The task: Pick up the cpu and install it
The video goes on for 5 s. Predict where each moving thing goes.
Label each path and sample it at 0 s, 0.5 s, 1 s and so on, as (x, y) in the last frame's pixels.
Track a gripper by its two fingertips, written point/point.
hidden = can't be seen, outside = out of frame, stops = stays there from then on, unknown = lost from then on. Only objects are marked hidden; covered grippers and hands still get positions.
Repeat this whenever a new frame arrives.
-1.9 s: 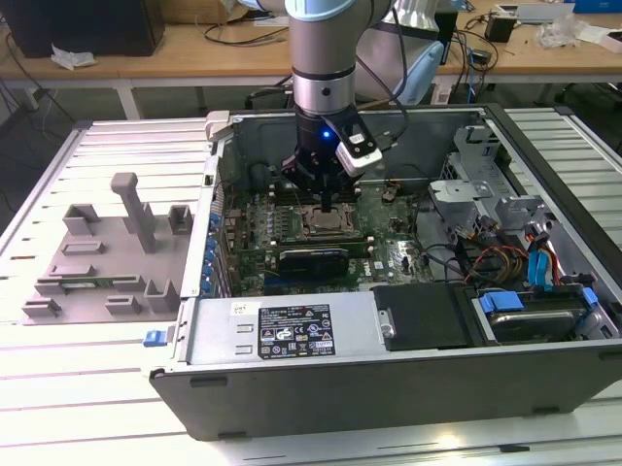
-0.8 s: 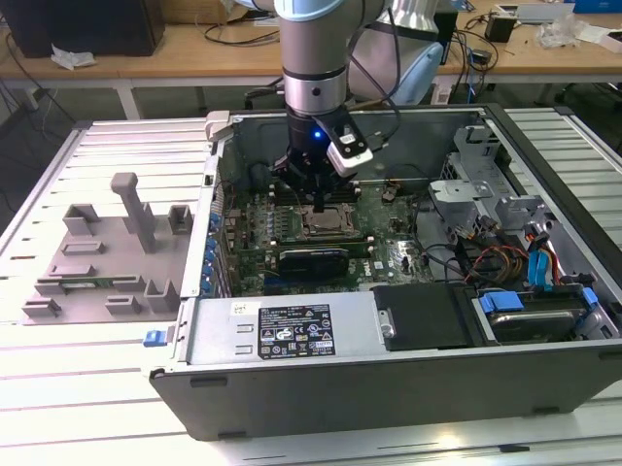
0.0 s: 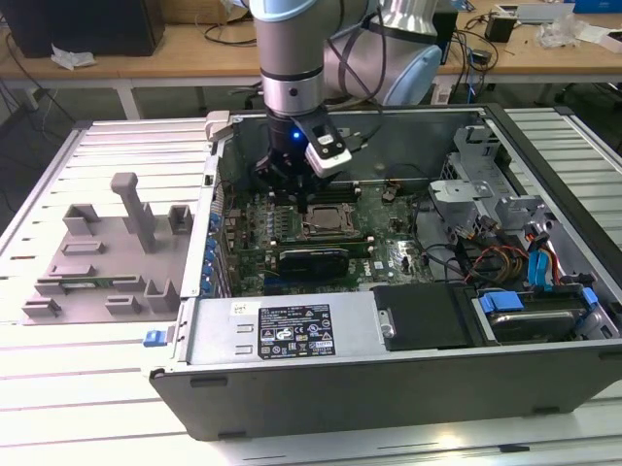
gripper: (306, 213)/(305, 213) (295, 213)/(295, 213) (288, 213)/(288, 214) (286, 211)/(286, 211) (286, 208)/(286, 208) (283, 203)/(283, 203) (283, 198)/(282, 198) (283, 194)/(282, 194) (283, 190)/(282, 190) (283, 190)/(282, 190) (291, 189)/(291, 189)

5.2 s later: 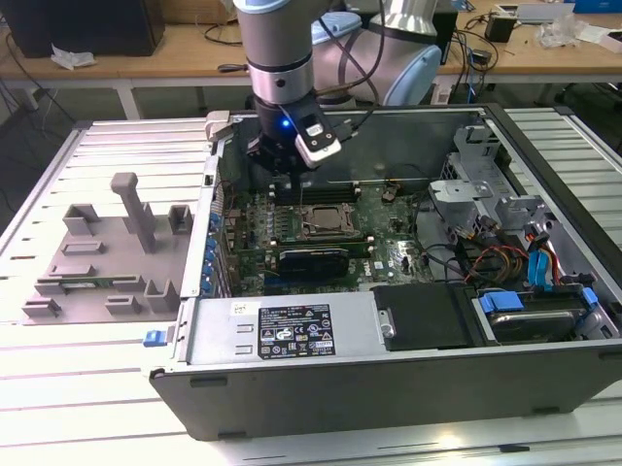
metal CPU socket lever: (301, 195) (319, 196) stops
gripper: (295, 189)/(294, 189) (307, 189)/(307, 189) (309, 190)/(309, 190) (312, 193)/(311, 193) (316, 195)/(316, 195) stops

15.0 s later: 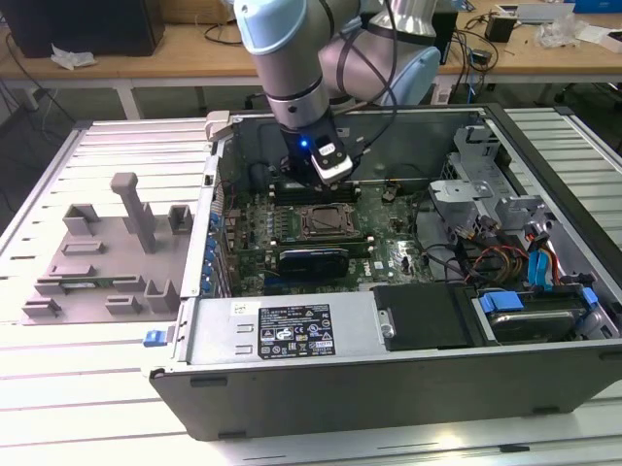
gripper: (331, 199)/(330, 199) (331, 198)/(331, 198) (330, 203)/(330, 203) (329, 206)/(328, 206) (329, 211)/(328, 211) (327, 217)/(326, 217) (326, 218)/(326, 218) (326, 219)/(325, 219) (326, 219)/(326, 219) (326, 217)/(326, 217) (326, 211)/(326, 211)

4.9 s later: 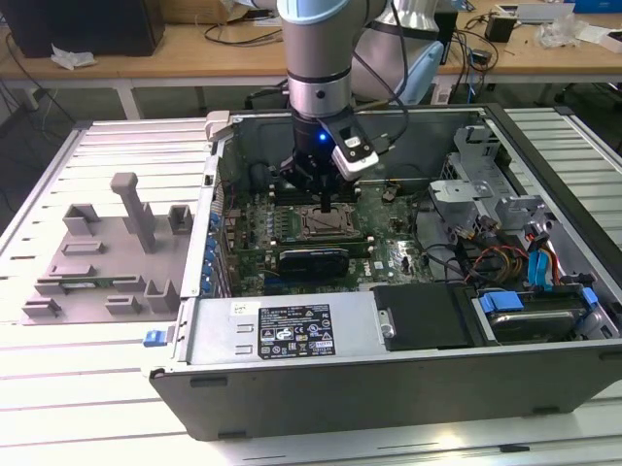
gripper: (326, 212)/(326, 212) (327, 207)/(326, 207) (327, 207)/(326, 207) (327, 207)/(326, 207) (327, 209)/(327, 209) (327, 213)/(327, 213) (326, 228)/(326, 228) (324, 230)/(324, 230) (323, 231)/(322, 231) (321, 231)/(321, 231) (318, 232)/(317, 232)

